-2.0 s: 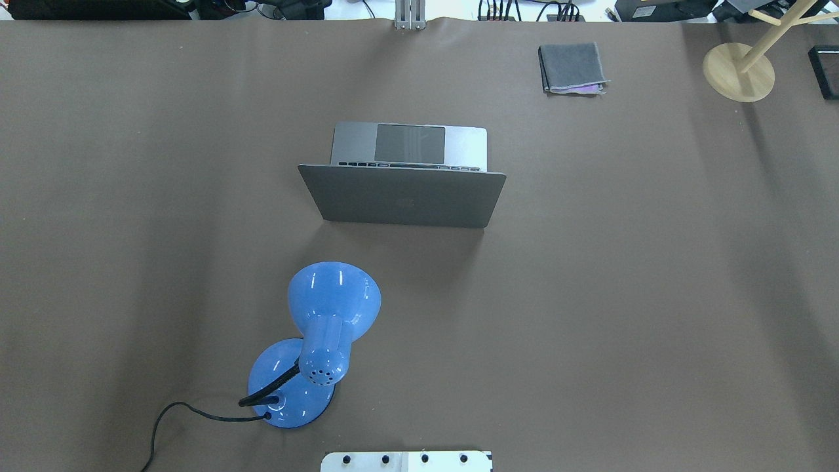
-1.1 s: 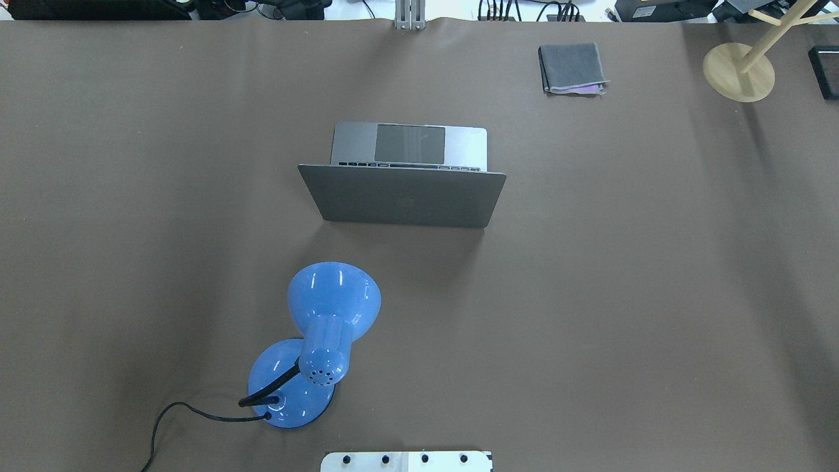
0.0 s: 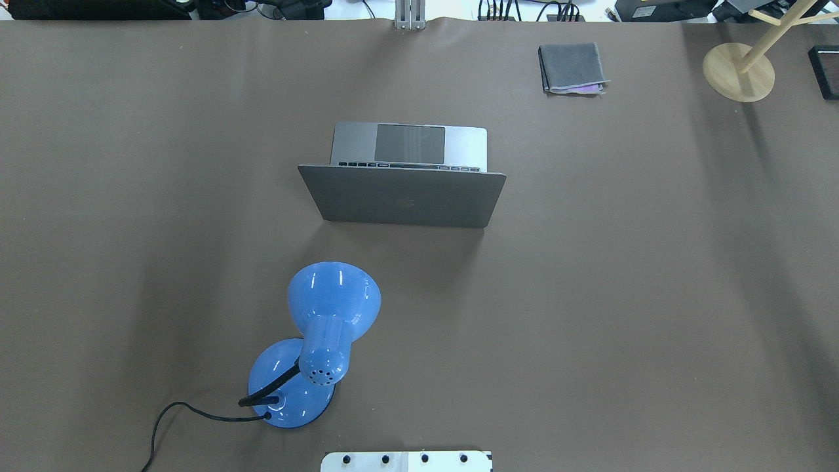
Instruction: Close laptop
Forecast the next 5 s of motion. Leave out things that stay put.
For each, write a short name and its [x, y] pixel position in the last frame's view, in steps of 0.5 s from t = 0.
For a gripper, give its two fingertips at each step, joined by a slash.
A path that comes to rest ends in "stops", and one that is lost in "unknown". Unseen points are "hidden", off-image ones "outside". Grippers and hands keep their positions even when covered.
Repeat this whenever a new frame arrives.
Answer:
robot's left gripper: outside [8, 145]/[13, 147] [130, 180]/[130, 180] [271, 214]/[271, 214] [323, 233]/[323, 233] [336, 225]/[336, 225] [337, 196]/[337, 196] [332, 161]/[332, 161] [339, 139]/[339, 139] [339, 129]/[339, 129] [344, 128]/[344, 128]
robot's right gripper: outside [834, 199]/[834, 199] [711, 203]/[711, 203] [594, 214]/[594, 214] [508, 224]/[508, 224] [471, 202]/[471, 202] [476, 183]/[476, 183] [474, 165]/[474, 165] [476, 137]/[476, 137] [484, 129]/[484, 129] [483, 122]/[483, 122]

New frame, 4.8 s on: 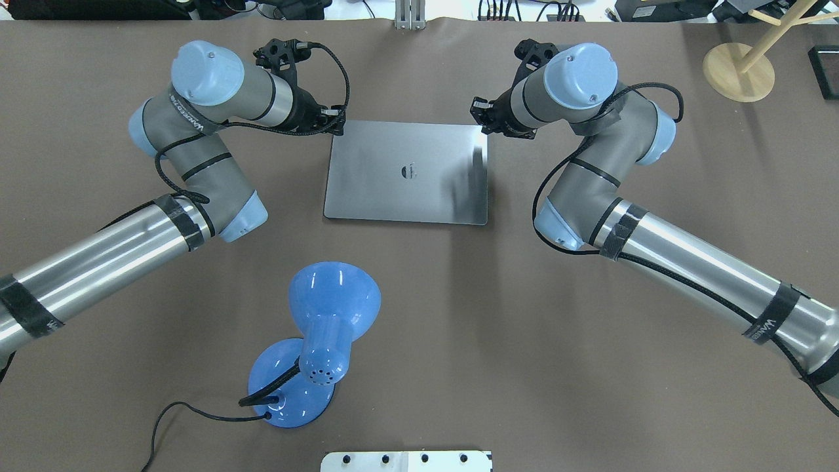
robot's left gripper: [341, 131]/[341, 131] [345, 121]/[345, 121] [262, 96]/[267, 95] [77, 88]/[113, 91] outside outside outside outside outside stops
robot's right gripper: [484, 128]/[484, 128] [491, 110]/[491, 110] [573, 106]/[584, 110] [715, 132]/[759, 134] outside outside outside outside outside stops

